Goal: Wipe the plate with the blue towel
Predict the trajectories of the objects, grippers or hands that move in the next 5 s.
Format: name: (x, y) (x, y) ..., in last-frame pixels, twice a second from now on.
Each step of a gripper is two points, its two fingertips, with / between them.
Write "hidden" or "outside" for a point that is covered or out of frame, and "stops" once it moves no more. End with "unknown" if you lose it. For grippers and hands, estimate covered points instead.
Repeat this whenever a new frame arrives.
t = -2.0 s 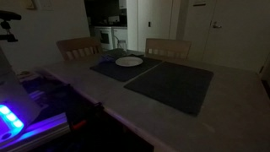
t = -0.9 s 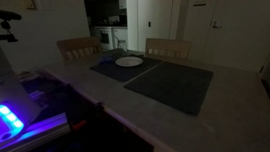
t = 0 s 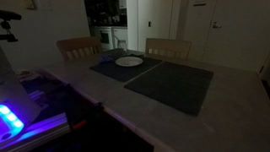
blue towel: (106, 60) (106, 60) (106, 60) (106, 60) (106, 60) (107, 58) (109, 49) (113, 45) (118, 46) (119, 47) (127, 54)
gripper: (114, 24)/(100, 27) (112, 32)/(99, 33) (112, 41)/(100, 43) (114, 50)/(103, 52) (114, 56)/(104, 57) (111, 57)/(107, 57) (108, 47)/(108, 47) (116, 36)/(116, 37) (119, 40)/(118, 40) (117, 40)/(116, 40) (124, 47)/(123, 47)

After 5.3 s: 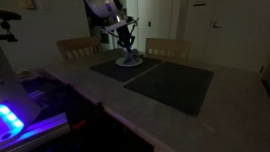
blue towel: (131, 57) (133, 60) (135, 62) (130, 61) (126, 60) (126, 59) (131, 59) (129, 60) (125, 61) (122, 60) (123, 59)
gripper: (130, 52)/(129, 52) (139, 54)/(138, 54) (135, 59)/(135, 59) (127, 63)/(126, 63) (122, 61)/(121, 61) (124, 59)/(123, 59) (129, 59)/(129, 59) (131, 62)/(131, 62) (121, 64)/(121, 64) (117, 62)/(117, 62) (119, 60)/(119, 59)

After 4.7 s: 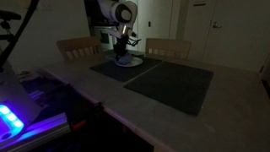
blue towel: (122, 59) (125, 59) (128, 59) (130, 60) (132, 61) (130, 60) (129, 59) (130, 59) (136, 60) (131, 61) (124, 61)
gripper: (118, 60)/(117, 60) (121, 60)/(121, 60) (127, 61)/(126, 61) (134, 62)/(134, 62) (131, 64)/(130, 64) (122, 63)/(121, 63) (121, 61)/(120, 60) (128, 60)/(127, 60) (135, 63)/(134, 63) (129, 65)/(128, 65) (120, 64)/(120, 64)

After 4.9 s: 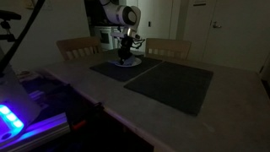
blue towel: (125, 61) (122, 60) (121, 55) (109, 52) (99, 53) (99, 61) stops
gripper: (122, 65)/(122, 65) (120, 62)/(120, 62) (119, 54)/(118, 54) (109, 46)/(108, 45) (102, 49)/(102, 49) (102, 57)/(101, 56) (108, 49)/(102, 47) (109, 44)/(98, 42) (106, 48)/(95, 45) (104, 55)/(95, 52) (105, 58)/(98, 57)

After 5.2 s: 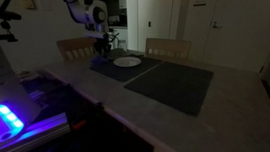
blue towel: (100, 61) (107, 56) (115, 49) (124, 51) (129, 59) (130, 62) (124, 61) (127, 61) (130, 61) (129, 61) (124, 61)
gripper: (106, 57)/(101, 56) (109, 53)/(108, 53) (116, 44)/(115, 44) (128, 46)/(127, 46) (131, 57)/(130, 57) (131, 63)/(130, 63) (125, 62)/(124, 62) (121, 62)/(121, 61) (125, 61)/(125, 61) (132, 63)/(131, 63) (126, 62)/(126, 62)

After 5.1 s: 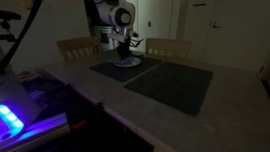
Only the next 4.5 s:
blue towel: (122, 61) (121, 61) (122, 61) (122, 61) (119, 60) (111, 54) (104, 50) (101, 55) (102, 61) (103, 62)
gripper: (123, 62)/(122, 62) (121, 62)/(121, 62) (130, 63)/(129, 63) (125, 62)/(124, 62) (119, 61)/(118, 61) (116, 53)/(116, 52) (107, 46)/(106, 46) (103, 51)/(102, 51) (107, 61)/(106, 61) (111, 52)/(106, 52)

